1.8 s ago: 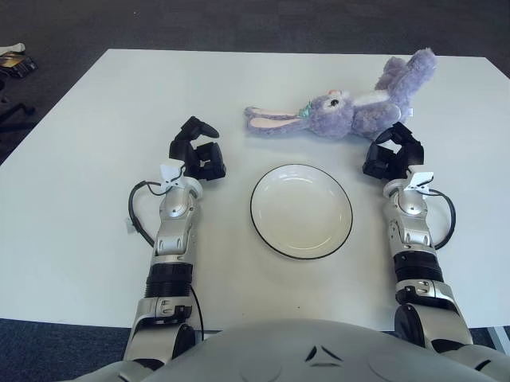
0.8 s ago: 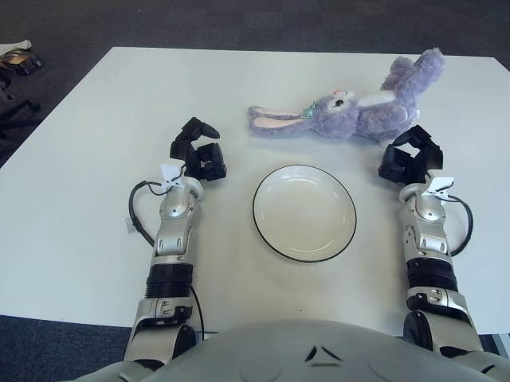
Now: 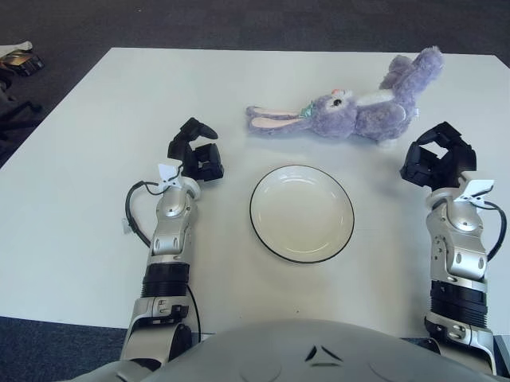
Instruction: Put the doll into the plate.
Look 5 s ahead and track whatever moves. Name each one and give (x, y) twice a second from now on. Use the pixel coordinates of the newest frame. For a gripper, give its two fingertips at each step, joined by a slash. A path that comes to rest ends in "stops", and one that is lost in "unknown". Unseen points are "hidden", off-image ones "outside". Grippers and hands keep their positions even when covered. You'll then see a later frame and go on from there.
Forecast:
left gripper: (214, 145)/(217, 137) (216, 144)/(218, 136) (217, 143)/(219, 135) (222, 128)/(224, 120) (234, 109)/(237, 102) (253, 99)/(256, 92) (271, 94)/(274, 89) (285, 92)/(290, 87) (290, 95)/(296, 90) (292, 95)/(299, 90) (294, 95)/(300, 90)
right gripper: (414, 143)/(418, 142) (436, 136)/(440, 136) (437, 130)/(443, 130) (427, 118)/(437, 112) (425, 113)/(443, 101) (429, 115)/(455, 89) (433, 121)/(460, 80) (436, 128)/(459, 77) (426, 131)/(442, 76) (414, 131)/(423, 79) (404, 129)/(410, 80)

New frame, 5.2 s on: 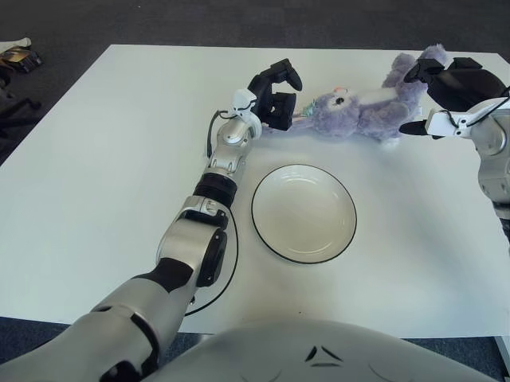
left gripper: (294, 95)/(300, 90) (292, 94)/(298, 89) (290, 93)/(295, 89) (284, 93)/(289, 88) (280, 93)/(284, 88) (278, 93)/(282, 89) (279, 92)/(283, 88) stops
right gripper: (400, 129)/(405, 80) (389, 123)/(392, 74) (379, 116)/(380, 68) (369, 119)/(367, 70) (362, 118)/(357, 68) (360, 125)/(354, 78) (360, 132)/(356, 88) (360, 134)/(358, 92) (359, 135)/(360, 94) (359, 133)/(363, 96) (359, 132)/(366, 97)

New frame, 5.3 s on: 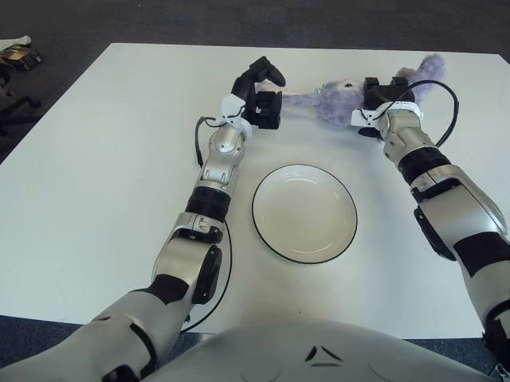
purple plush rabbit: (363, 99) (363, 99) (362, 100) (362, 101) (362, 99) (365, 93) (363, 89) (357, 88) (344, 88) (325, 92) (313, 105)
left gripper: (280, 92)/(284, 85) (279, 92)/(284, 84) (278, 92)/(282, 85) (277, 92)/(281, 86) (273, 89)/(277, 84) (264, 82)/(268, 76) (255, 76)/(258, 71) (245, 73)/(248, 67) (225, 67)/(226, 61) (196, 64)/(196, 60) (172, 60)/(171, 56)
right gripper: (359, 131)/(367, 98) (356, 127)/(368, 97) (357, 127)/(368, 97) (358, 127)/(369, 96) (360, 125)/(371, 93) (364, 119)/(375, 84) (363, 116)/(372, 78) (360, 116)/(365, 74) (351, 117)/(350, 71) (339, 120)/(331, 70) (335, 127)/(317, 73)

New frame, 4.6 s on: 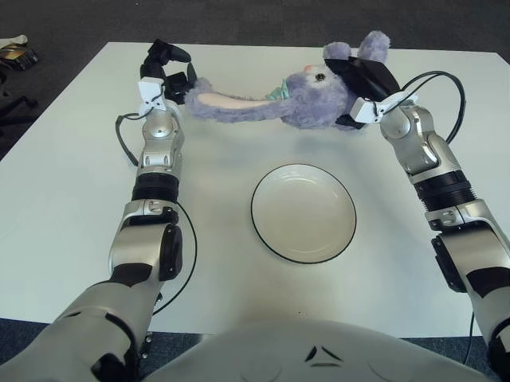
purple plush rabbit: (321, 93) (312, 108) (309, 117) (307, 129) (306, 140) (304, 149) (302, 158) (302, 158) (303, 156) (304, 154) (305, 158)
left gripper: (190, 64)/(190, 60) (167, 59)/(167, 56) (162, 63)/(161, 59) (171, 63)/(171, 59) (183, 63)/(183, 59) (195, 67)/(195, 62) (207, 70)/(208, 65) (213, 71)/(213, 66) (216, 70)/(217, 66) (220, 70)/(221, 66) (221, 69)/(222, 66)
right gripper: (336, 121)/(328, 70) (335, 128)/(314, 73) (336, 137)/(313, 80) (338, 148)/(311, 91) (339, 157)/(310, 99) (341, 164)/(310, 105) (343, 171)/(309, 111) (344, 171)/(309, 110) (344, 169)/(309, 108) (344, 166)/(309, 106) (348, 166)/(308, 109)

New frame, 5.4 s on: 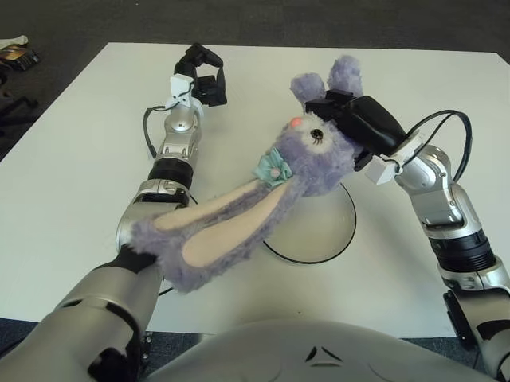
purple plush rabbit: (307, 162) (307, 157) (304, 160) (304, 163) (300, 168) (296, 175) (292, 181) (289, 186) (286, 190) stops
right gripper: (351, 166)/(308, 111) (352, 164)/(312, 105) (351, 170)/(311, 108) (349, 177)/(312, 111) (348, 179)/(310, 118) (346, 178)/(308, 127) (344, 178)/(305, 135) (348, 180)/(305, 139) (354, 183)/(306, 141) (359, 180)/(311, 136) (365, 174)/(318, 125)

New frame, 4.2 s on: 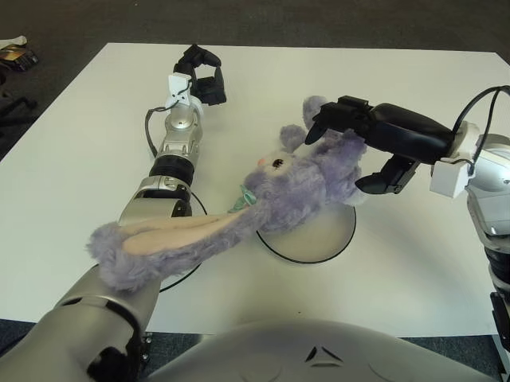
purple plush rabbit: (285, 192) (285, 192) (285, 192) (285, 192) (284, 195) (283, 198) (282, 201) (281, 205) (286, 210) stops
left gripper: (219, 68)/(221, 64) (219, 68)/(221, 64) (219, 68)/(221, 64) (223, 64)/(225, 60) (227, 67)/(230, 62) (217, 71)/(221, 66) (198, 73)/(202, 68) (179, 75)/(183, 70) (145, 59)/(149, 54) (123, 51)/(127, 45) (134, 48)/(138, 42)
right gripper: (356, 184)/(307, 142) (361, 178)/(314, 132) (367, 172)/(321, 121) (361, 152)/(330, 101) (360, 137)/(341, 86) (362, 129)/(350, 79) (365, 123)/(357, 76) (367, 118)/(363, 73) (368, 116)/(362, 74) stops

